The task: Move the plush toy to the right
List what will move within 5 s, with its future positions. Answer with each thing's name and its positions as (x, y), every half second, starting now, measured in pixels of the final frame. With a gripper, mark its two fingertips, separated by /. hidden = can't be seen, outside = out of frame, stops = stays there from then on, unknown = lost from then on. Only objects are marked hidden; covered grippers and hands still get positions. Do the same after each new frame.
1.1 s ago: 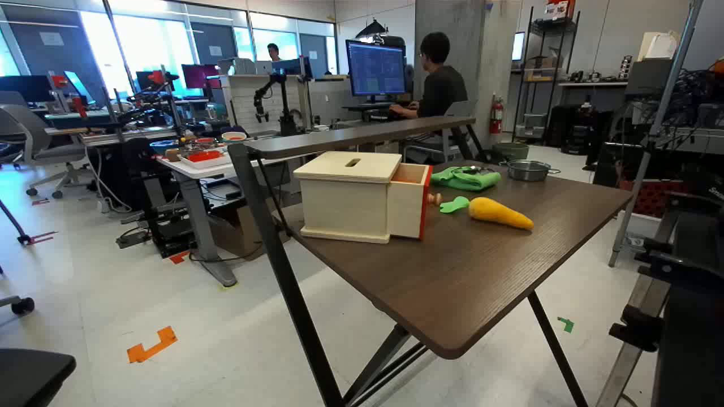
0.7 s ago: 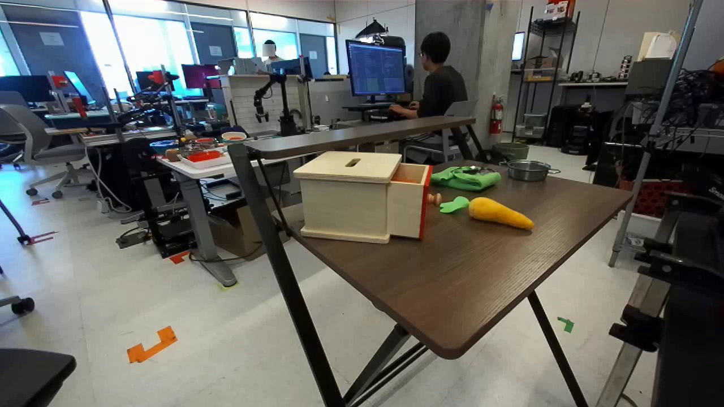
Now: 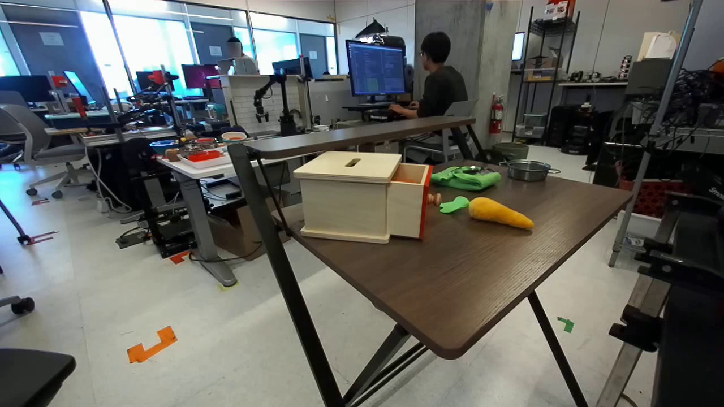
orange plush carrot: (490, 211) (490, 211) (490, 211) (490, 211) (490, 212) (494, 212) (496, 205) (517, 181) (562, 169) (599, 162) (598, 165)
gripper: outside (584, 96)/(539, 100) (530, 156)/(490, 165) (510, 188)/(473, 200) (508, 208)/(483, 219) (509, 214)/(505, 216) (510, 209)/(508, 210) (525, 179)/(523, 179) (581, 170)/(579, 170) (615, 163)/(613, 163) (611, 165)/(608, 165)

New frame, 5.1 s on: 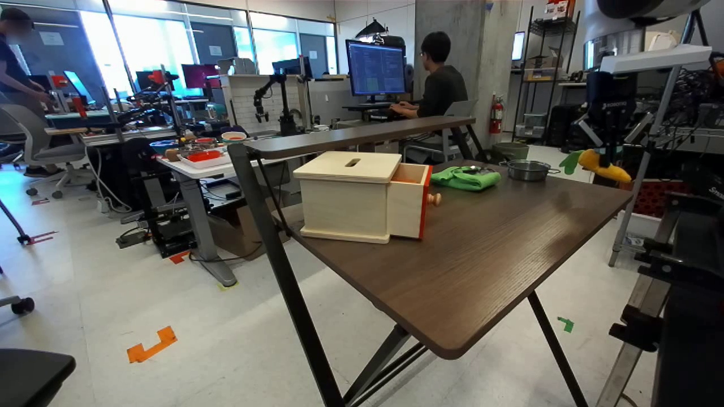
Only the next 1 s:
orange plush carrot: (597, 165) (588, 176) (581, 183)
gripper: (610, 166)/(607, 166) (599, 177)/(596, 177) (598, 180)/(578, 182)

